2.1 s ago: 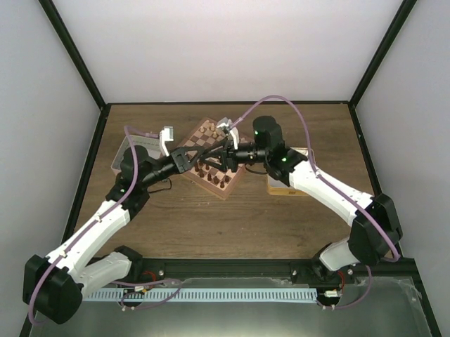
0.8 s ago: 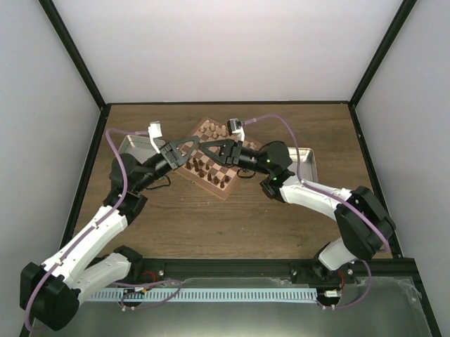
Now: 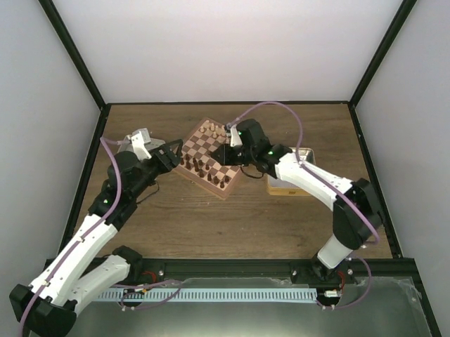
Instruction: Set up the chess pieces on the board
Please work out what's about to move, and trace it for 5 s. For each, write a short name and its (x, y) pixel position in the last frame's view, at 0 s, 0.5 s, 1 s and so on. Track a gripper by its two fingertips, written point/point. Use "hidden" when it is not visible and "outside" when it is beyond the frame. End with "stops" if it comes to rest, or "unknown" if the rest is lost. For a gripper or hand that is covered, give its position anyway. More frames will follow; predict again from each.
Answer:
dark chess pawn: (211, 154) hidden hidden hidden (213, 171) stops
robot's left gripper: (169, 146)/(182, 141) (166, 148)/(183, 144) (170, 150)/(186, 147) stops
robot's right gripper: (212, 155)/(215, 155) (219, 164)/(222, 164) (213, 170)/(216, 169) (214, 172)/(217, 170) (214, 172)/(218, 170) (213, 170)/(215, 169) (210, 168)/(215, 166) (213, 160)/(219, 158) (274, 156)/(283, 158) (277, 159)/(285, 161) (278, 156)/(281, 157)

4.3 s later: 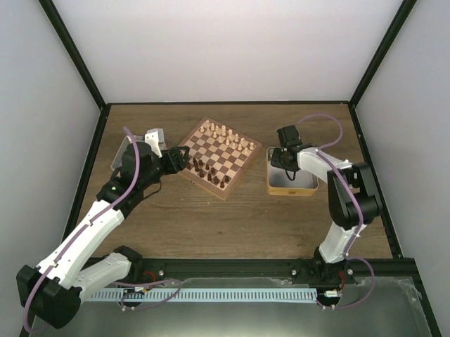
dark chess pawn: hidden hidden hidden (231, 156) (225, 158) (214, 161) (212, 159) (213, 155) (211, 152) stops
robot's left gripper: (172, 151)/(188, 148) (172, 151)/(188, 148) (174, 151)/(190, 148) (187, 148)/(204, 149) (205, 158)/(211, 157) (209, 158)/(213, 156) (211, 158)/(213, 157) (212, 157)/(213, 156) (210, 151)/(210, 149) stops
robot's right gripper: (277, 160)/(285, 163) (277, 156)/(282, 157) (279, 157)/(281, 158) (254, 144)/(256, 144) (214, 164)/(214, 162) (211, 164)/(212, 162) (211, 163)/(212, 161) (215, 158)/(219, 153) (212, 153)/(215, 153) (212, 151)/(213, 152) (210, 152)/(211, 153)

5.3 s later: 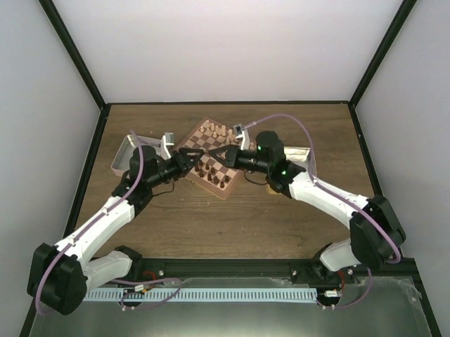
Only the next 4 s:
dark chess pawn: (207, 152) hidden hidden (221, 176) stops
robot's left gripper: (199, 157)/(203, 152) (171, 156)/(183, 152) (168, 156)/(181, 153) (169, 156)/(182, 153) (170, 156)/(182, 153) (170, 156)/(182, 153) (163, 153)/(180, 151) (149, 150)/(174, 151) (116, 149)/(144, 151)
robot's right gripper: (210, 152)/(212, 153) (223, 166)/(225, 166) (224, 168)/(227, 167) (221, 172)/(223, 171) (220, 175)/(222, 174) (218, 174)/(222, 172) (217, 164)/(226, 161) (252, 155)/(271, 154) (294, 158)/(323, 161)

